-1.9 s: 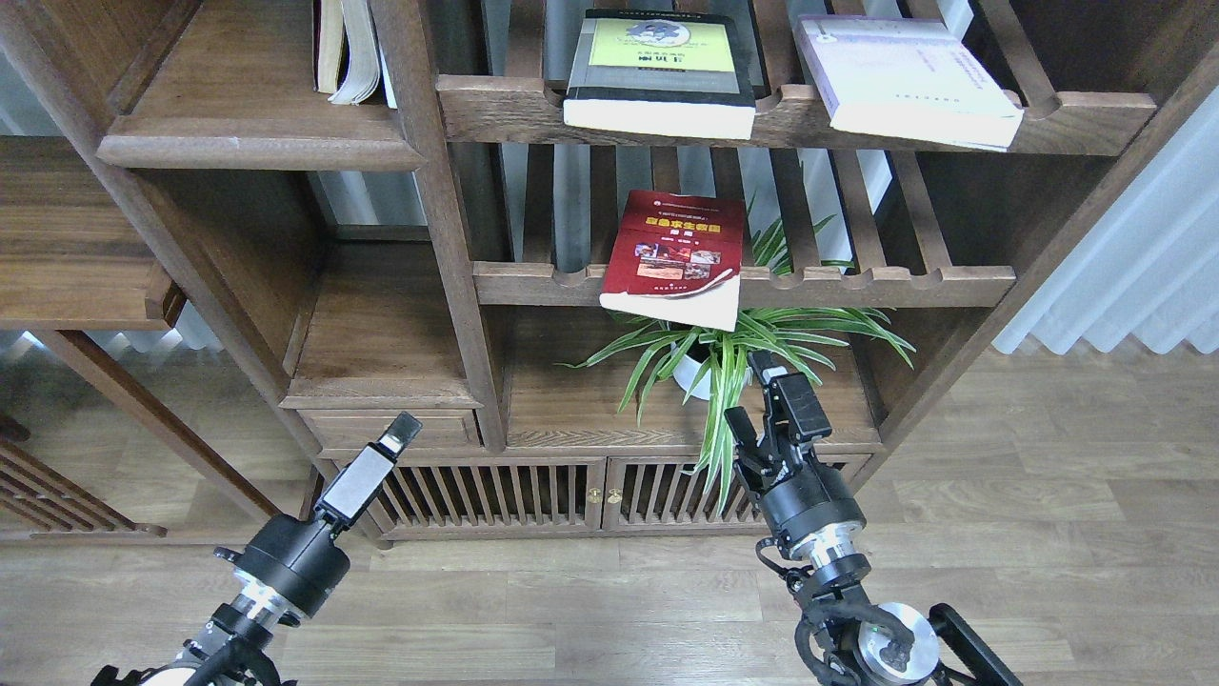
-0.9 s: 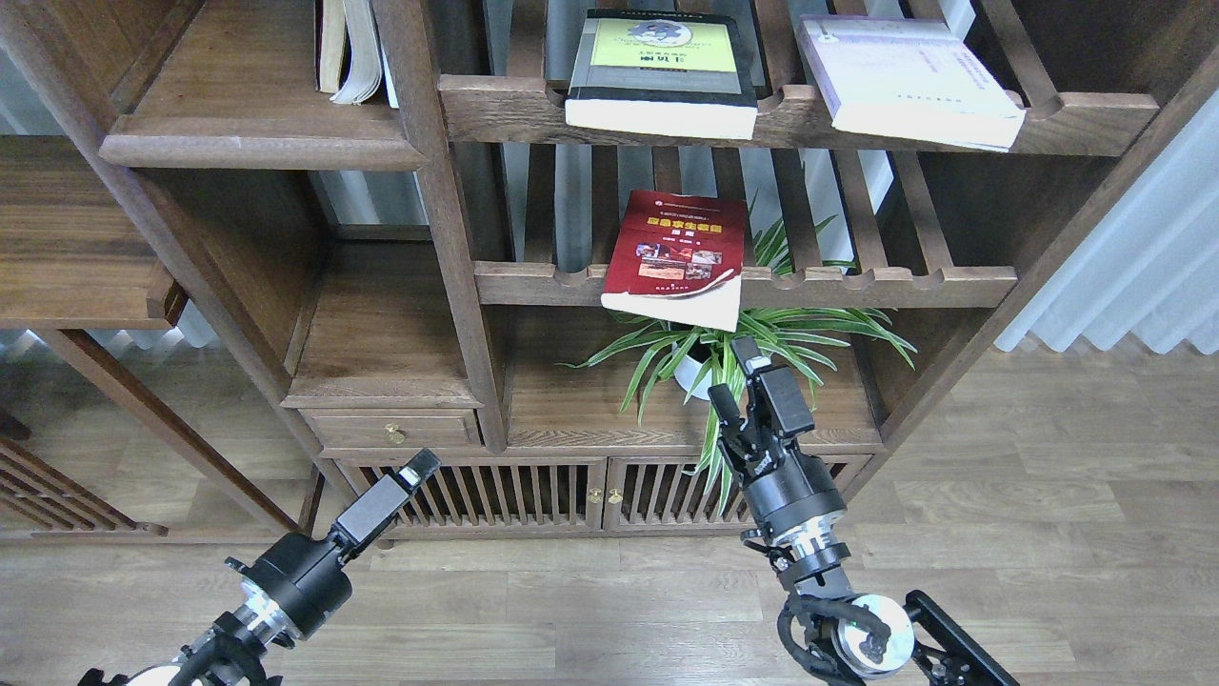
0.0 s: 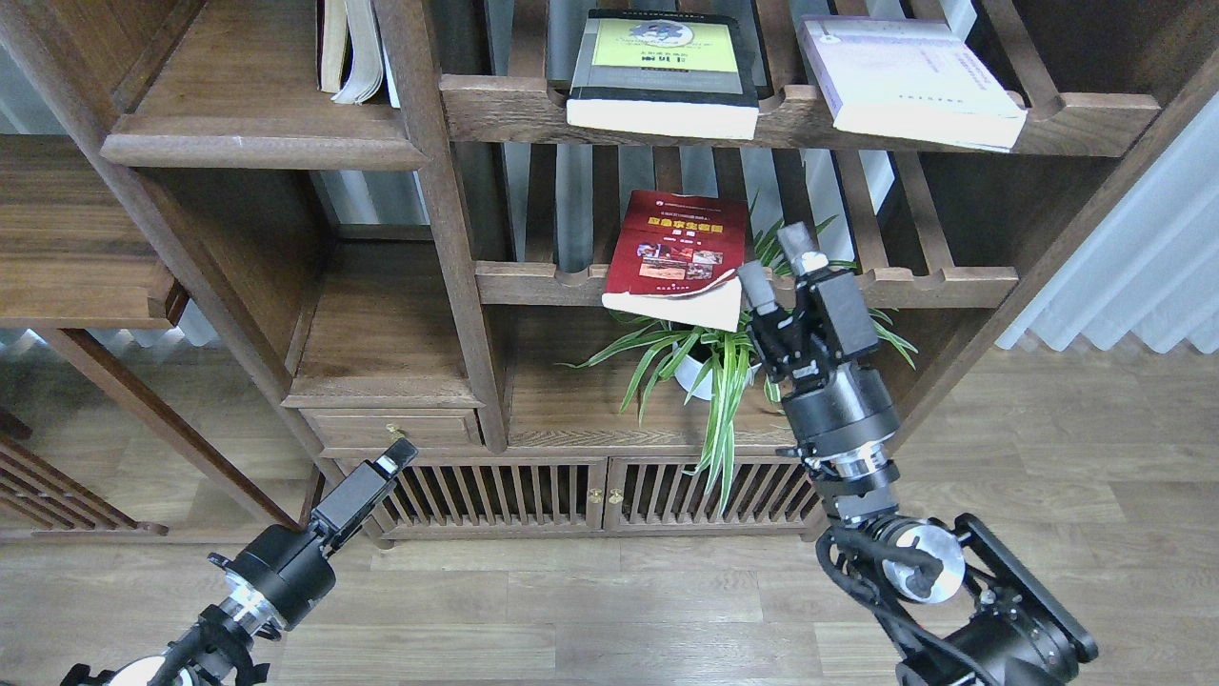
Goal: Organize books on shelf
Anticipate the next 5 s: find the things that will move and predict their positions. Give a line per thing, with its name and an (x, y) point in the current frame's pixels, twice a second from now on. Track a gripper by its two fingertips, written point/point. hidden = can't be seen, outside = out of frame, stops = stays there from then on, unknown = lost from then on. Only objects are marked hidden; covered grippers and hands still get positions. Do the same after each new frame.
white and lavender book: (910, 80) (910, 80) (910, 78) (910, 67) (910, 55) (933, 115) (953, 298) (884, 477) (729, 539) (676, 563) (657, 558)
left gripper: (404, 442)/(409, 454) (399, 446)/(405, 457) (396, 450)/(402, 462) (395, 453)/(400, 464) (393, 456)/(399, 467) (393, 471)/(399, 482) (405, 512)/(410, 524) (426, 569)/(430, 580) (422, 608)/(425, 619) (416, 598)/(420, 609) (409, 518)/(430, 575)
right gripper: (792, 229)/(749, 271) (852, 142)/(811, 197) (908, 78)/(870, 143) (930, 67)/(901, 124) (952, 57)/(933, 105) (993, 142)/(980, 182) (1017, 345)/(1005, 379) (942, 502)/(933, 534) (786, 542)/(781, 572) (730, 556)/(728, 583) (710, 553)/(709, 581)

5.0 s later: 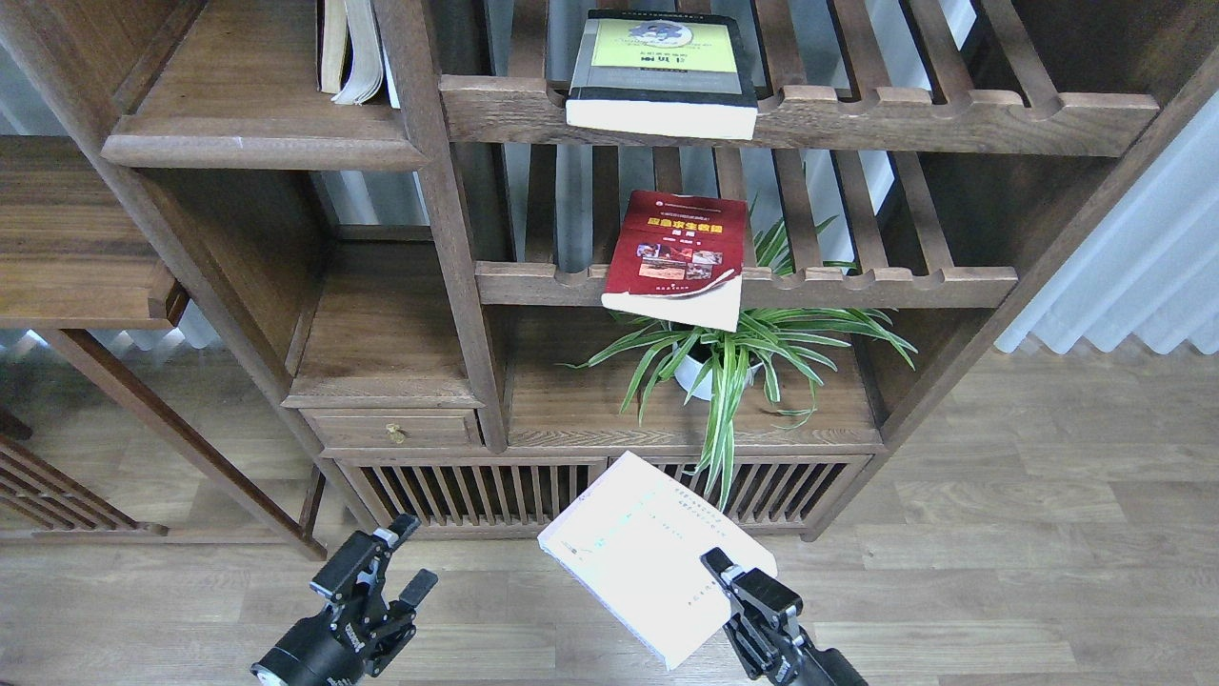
white and lavender book: (657, 558) (602, 574) (563, 611) (554, 622) (553, 625) (552, 623) (552, 625) (551, 625) (513, 609) (329, 508) (100, 225)
left gripper: (409, 518)/(430, 575) (482, 575)/(507, 642) (513, 582)/(519, 623) (509, 601)/(511, 625) (505, 609)/(507, 628) (476, 597)/(477, 615) (497, 601)/(498, 619) (488, 599)/(490, 616) (448, 580)/(450, 597) (263, 468)/(261, 487) outside
right gripper: (710, 553)/(709, 581) (659, 568)/(659, 596) (620, 609)/(617, 634) (613, 620)/(609, 645) (612, 624)/(608, 647) (607, 630)/(603, 652) (606, 633)/(602, 656) (602, 633)/(598, 657) (588, 635)/(585, 666) (596, 627)/(597, 672) (596, 625)/(598, 673)

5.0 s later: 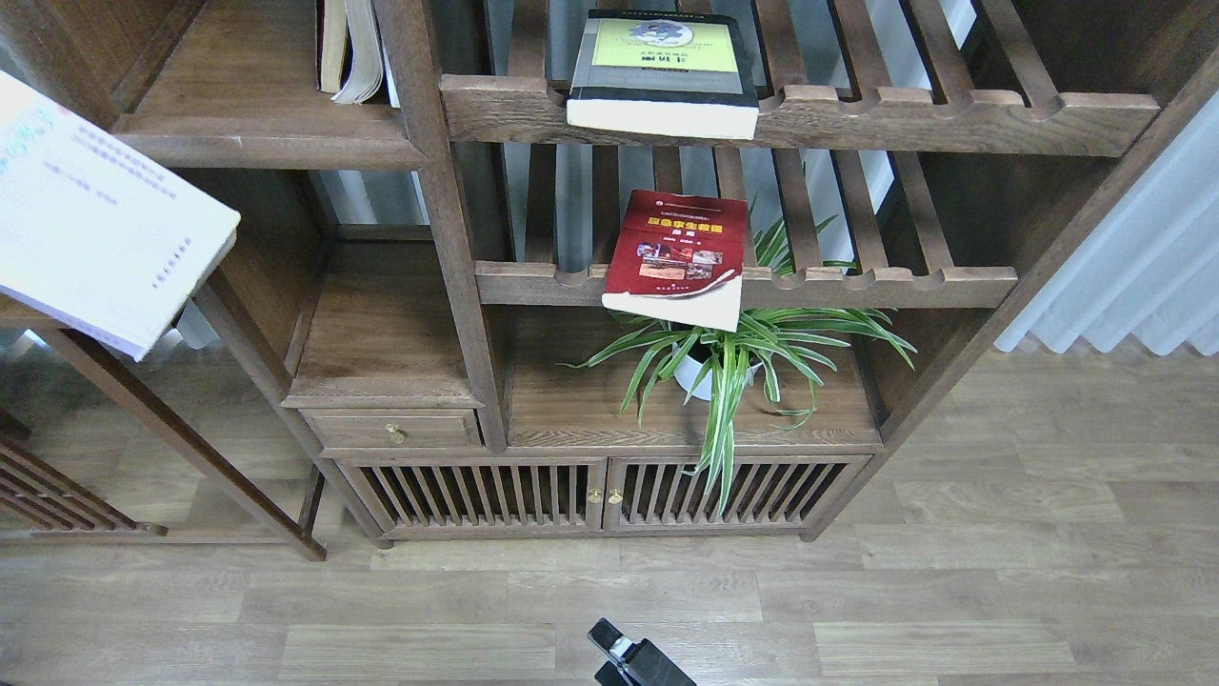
white and lavender book: (91, 213) (29, 34) (26, 16) hidden (229, 6) (274, 15) (288, 39) stops
left gripper: outside outside outside outside outside outside outside (168, 0)/(152, 4) (147, 85)/(84, 71) (141, 101)/(69, 86) (138, 98)/(65, 84)
right gripper: (596, 625)/(598, 673) (587, 621)/(589, 667) (587, 611)/(589, 657) (587, 604)/(589, 650) (610, 492)/(608, 534) (596, 421)/(593, 461) (573, 414)/(571, 452) (568, 381)/(569, 419) (572, 336)/(587, 379) (600, 295)/(616, 336) (634, 263)/(643, 309)

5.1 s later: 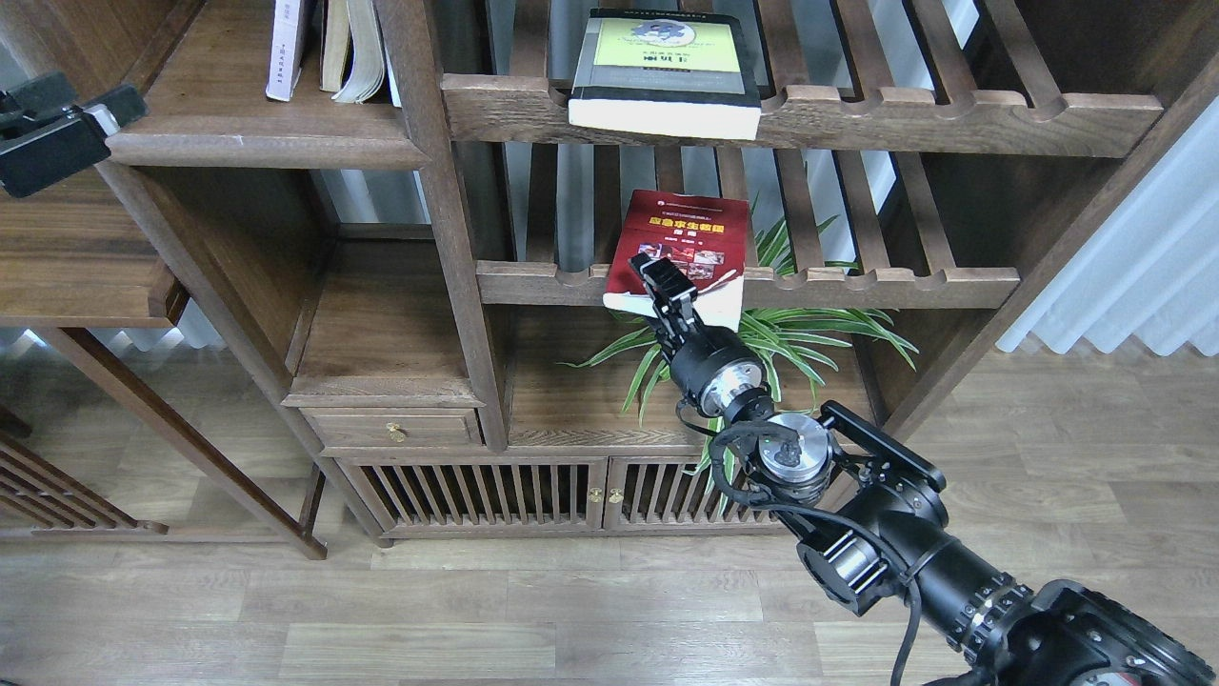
red book: (676, 257) (680, 248) (629, 246) (570, 352) (529, 445) (493, 516) (502, 548) (407, 512) (179, 216) (75, 75) (49, 9)
left gripper: (137, 97)/(65, 84) (131, 91)/(57, 78) (135, 128)/(126, 137) (200, 280)/(218, 332) (336, 387)/(357, 446) (431, 473)/(435, 521) (475, 513)/(471, 535) (370, 478)/(373, 497) (160, 182)/(160, 199) outside outside
right gripper: (640, 257)/(648, 305) (657, 265)/(663, 297) (609, 274)/(615, 309) (567, 403)/(577, 437) (529, 501)/(540, 534) (498, 571)/(510, 600) (493, 596)/(507, 624) (497, 593)/(503, 612) (524, 591)/(532, 613) (533, 589)/(541, 612) (533, 587)/(541, 610)

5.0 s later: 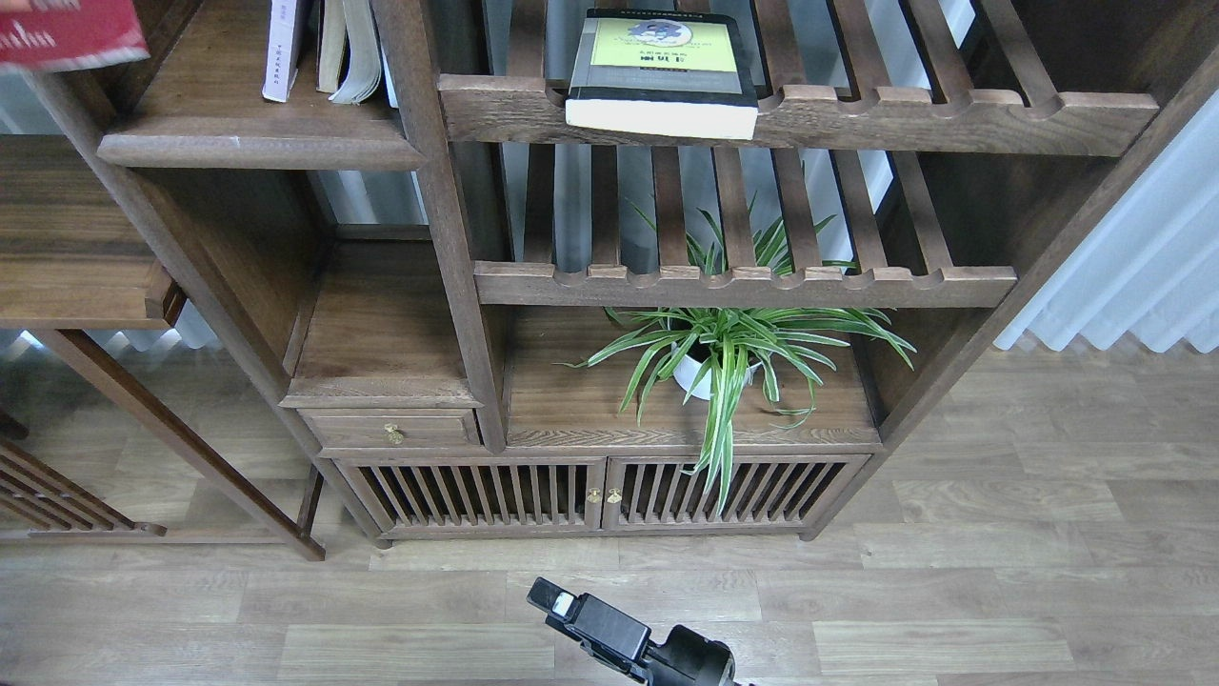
red book: (48, 10) (79, 2) hidden hidden hidden (206, 2) (233, 7) (236, 18) (204, 44) stops
right gripper: (533, 587)/(541, 610) (533, 587)/(541, 610) (547, 543)/(554, 566) (564, 395)/(568, 426) (577, 257)/(569, 294) (597, 187)/(579, 231) (594, 176)/(575, 218) (594, 175)/(575, 217) (592, 165)/(573, 205) (604, 127)/(592, 179) (617, 87)/(612, 153)

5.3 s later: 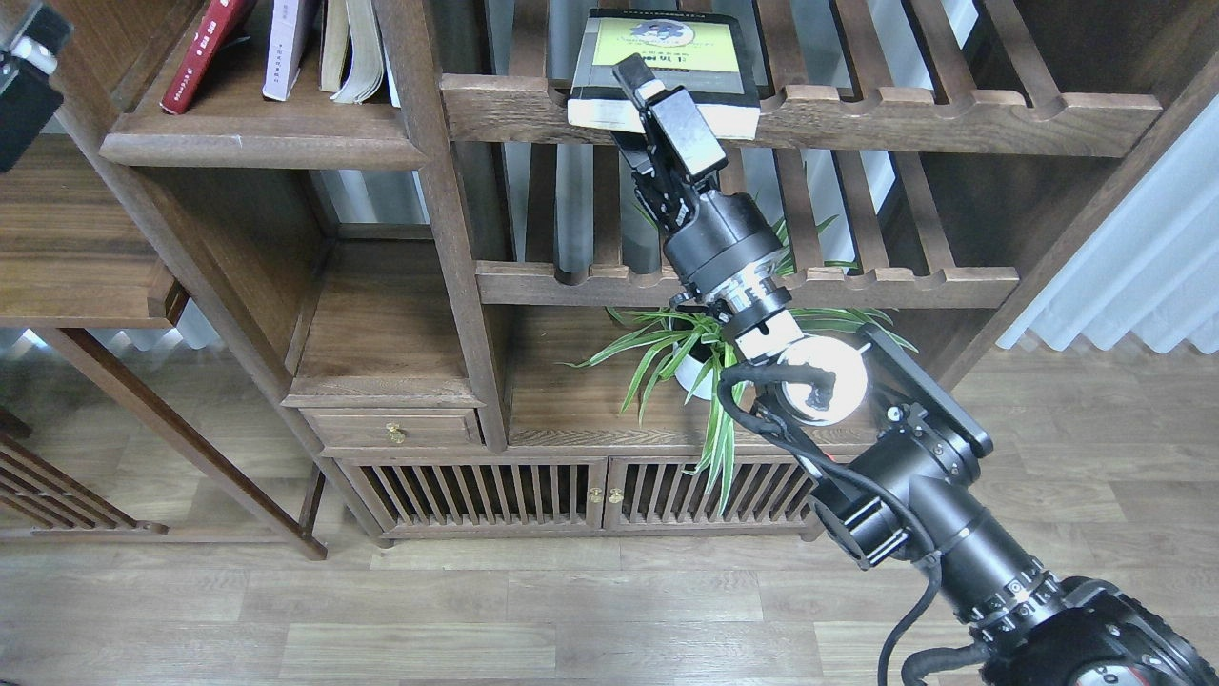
black and green book: (663, 72) (666, 67) (660, 71) (556, 244) (516, 339) (477, 434) (476, 483) (483, 482) (436, 457) (281, 302) (127, 146)
left gripper: (51, 15)/(63, 32) (54, 67)/(65, 81) (44, 99)/(56, 111) (121, 222)/(131, 234) (232, 295)/(244, 313) (343, 368)/(357, 392) (424, 429)/(439, 451) (430, 447)/(443, 468) (373, 436)/(381, 455) outside outside
right gripper: (625, 63)/(625, 137) (656, 73)/(654, 137) (673, 101)/(672, 162) (582, 291)/(588, 343) (536, 380)/(544, 421) (490, 468)/(501, 499) (472, 518)/(484, 545) (489, 512)/(499, 539) (539, 467)/(547, 490) (550, 465)/(555, 488) (562, 463)/(564, 486)

